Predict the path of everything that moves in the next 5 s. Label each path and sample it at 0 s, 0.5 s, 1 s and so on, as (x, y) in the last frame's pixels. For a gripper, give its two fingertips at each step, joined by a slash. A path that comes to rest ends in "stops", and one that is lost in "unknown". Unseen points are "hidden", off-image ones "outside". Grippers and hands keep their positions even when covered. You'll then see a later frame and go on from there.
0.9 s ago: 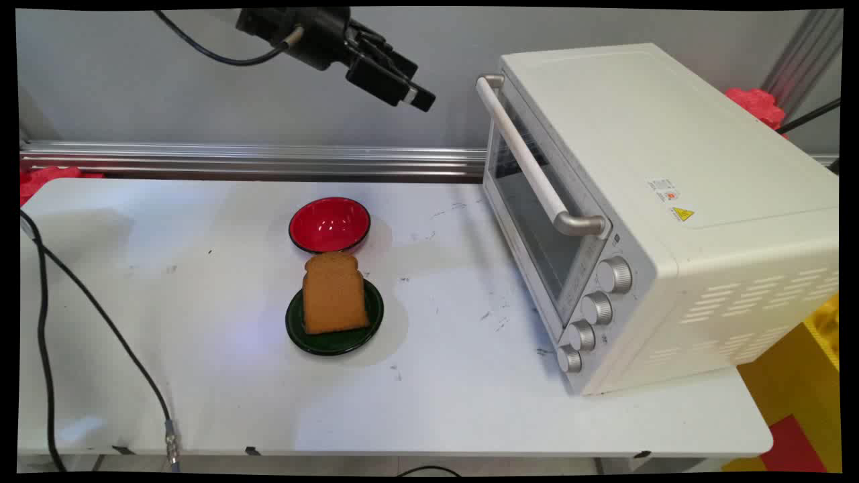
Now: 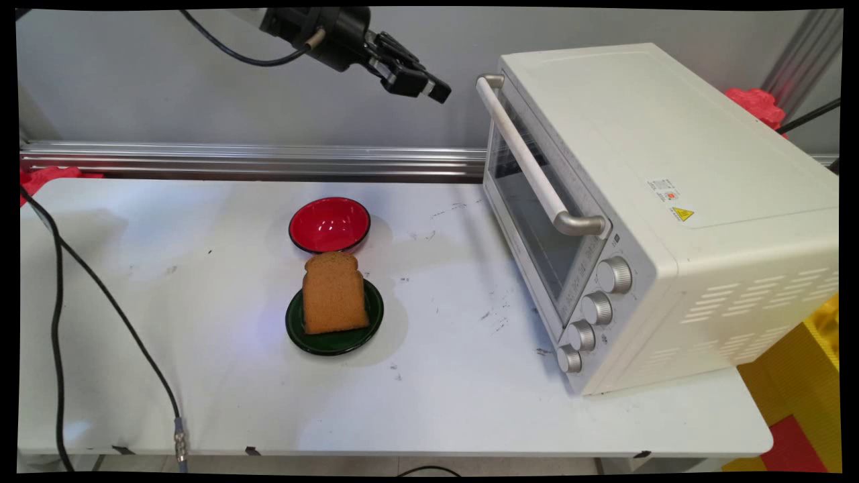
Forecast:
toaster oven door with handle: (533, 199) (533, 199) (533, 199) (533, 199) (533, 199) (533, 199) (533, 199) (532, 199) (523, 202) (509, 206) (493, 214)
black robot gripper: (443, 99)/(448, 90) (475, 101)/(481, 92) (503, 107)/(510, 98) (515, 120)/(523, 111) (521, 128)/(530, 120) (525, 134)/(535, 126) (528, 139)/(538, 132) (529, 144)/(540, 136) (513, 157)/(524, 149) (488, 171)/(500, 163) (459, 187)/(471, 179)

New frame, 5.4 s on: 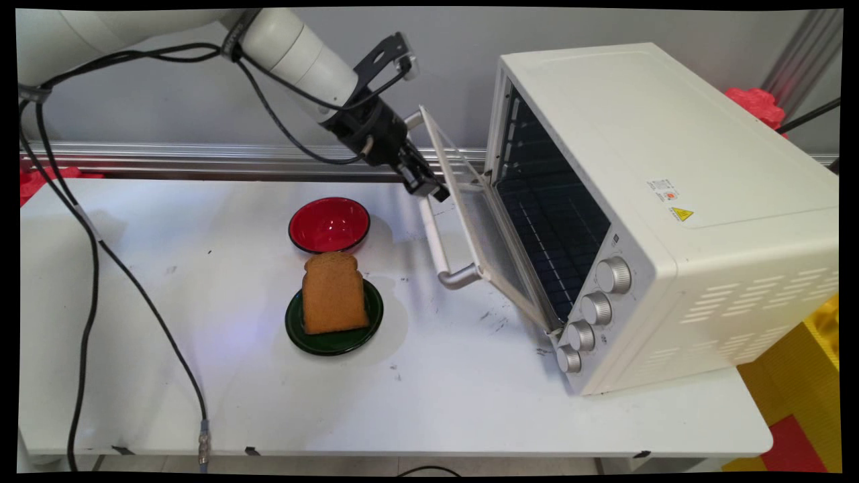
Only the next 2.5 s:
toaster oven door with handle: (481, 220) (469, 228) (463, 234) (458, 240) (454, 246) (452, 250)
black robot gripper: (436, 200)/(448, 192) (418, 218)/(431, 211) (405, 230)/(417, 223) (396, 241)/(408, 232) (388, 251)/(400, 242) (384, 256)/(396, 247)

